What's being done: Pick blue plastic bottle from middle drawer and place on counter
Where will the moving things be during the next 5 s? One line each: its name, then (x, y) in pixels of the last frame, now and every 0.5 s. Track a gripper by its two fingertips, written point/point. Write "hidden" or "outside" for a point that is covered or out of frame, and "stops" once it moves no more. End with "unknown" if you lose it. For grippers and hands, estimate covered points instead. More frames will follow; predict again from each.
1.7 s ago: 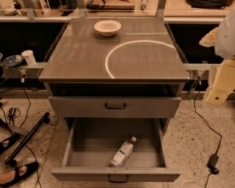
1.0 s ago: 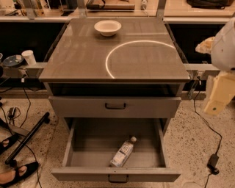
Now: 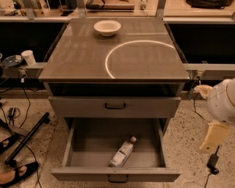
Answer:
robot gripper: (194, 89)/(202, 152) (191, 102)/(195, 162) (189, 115)/(191, 174) (189, 115)/(191, 174) (187, 119)/(189, 178) (185, 125)/(186, 183) (183, 132)/(183, 187) (170, 132)/(172, 187) (157, 131)/(163, 187) (147, 131)/(156, 187) (138, 132)/(151, 187)

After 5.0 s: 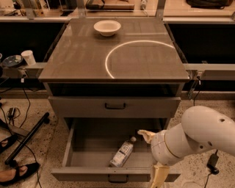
robot gripper: (138, 132)/(151, 187) (136, 132)/(150, 187) (132, 127)/(147, 179) (129, 120)/(144, 167) (126, 117)/(140, 163) (124, 117)/(135, 162) (123, 118)/(134, 163) (120, 117)/(135, 161) (119, 117)/(136, 160) (119, 116)/(137, 159) (120, 115)/(136, 159)

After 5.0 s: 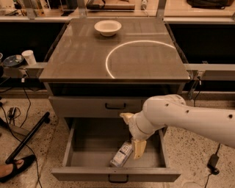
robot gripper: (120, 115)/(136, 159) (118, 114)/(137, 158) (118, 114)/(137, 158) (119, 114)/(138, 158) (119, 117)/(137, 161) (118, 123)/(135, 167) (117, 131)/(132, 176) (116, 125)/(131, 168) (116, 124)/(130, 165) (117, 126)/(130, 168) (117, 127)/(130, 169)

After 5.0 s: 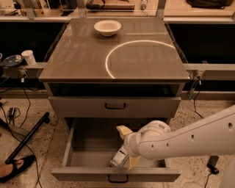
robot gripper: (117, 127)/(130, 169) (115, 125)/(127, 165) (115, 123)/(129, 162) (117, 120)/(133, 158) (118, 118)/(135, 156) (123, 118)/(139, 156) (123, 121)/(139, 159) (121, 124)/(138, 162) (122, 128)/(137, 166) (122, 132)/(136, 169) (120, 131)/(135, 169)

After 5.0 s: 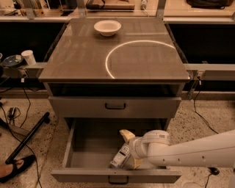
plastic bottle with blue label: (123, 154) (123, 154) (123, 154) (123, 154) (123, 154) (123, 154) (122, 152) (121, 151) (121, 151) (121, 150) (122, 148)
robot gripper: (120, 131)/(135, 169) (118, 130)/(133, 167) (116, 130)/(131, 165) (114, 130)/(129, 164) (114, 134)/(129, 167) (114, 137)/(127, 168) (115, 141)/(124, 164) (116, 145)/(122, 160) (116, 145)/(122, 160) (116, 144)/(122, 159) (116, 141)/(123, 156)

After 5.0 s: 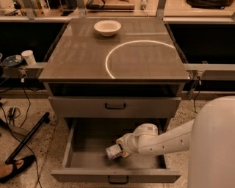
plastic bottle with blue label: (122, 148) (122, 147) (122, 147) (121, 145) (120, 144) (119, 143) (119, 142) (119, 142) (121, 145) stops
robot gripper: (116, 141)/(123, 156) (116, 141)/(123, 156) (116, 140)/(123, 155) (115, 138)/(123, 154) (114, 137)/(122, 153) (113, 135)/(121, 152) (113, 134)/(121, 151) (113, 134)/(122, 151) (115, 137)/(124, 155) stops

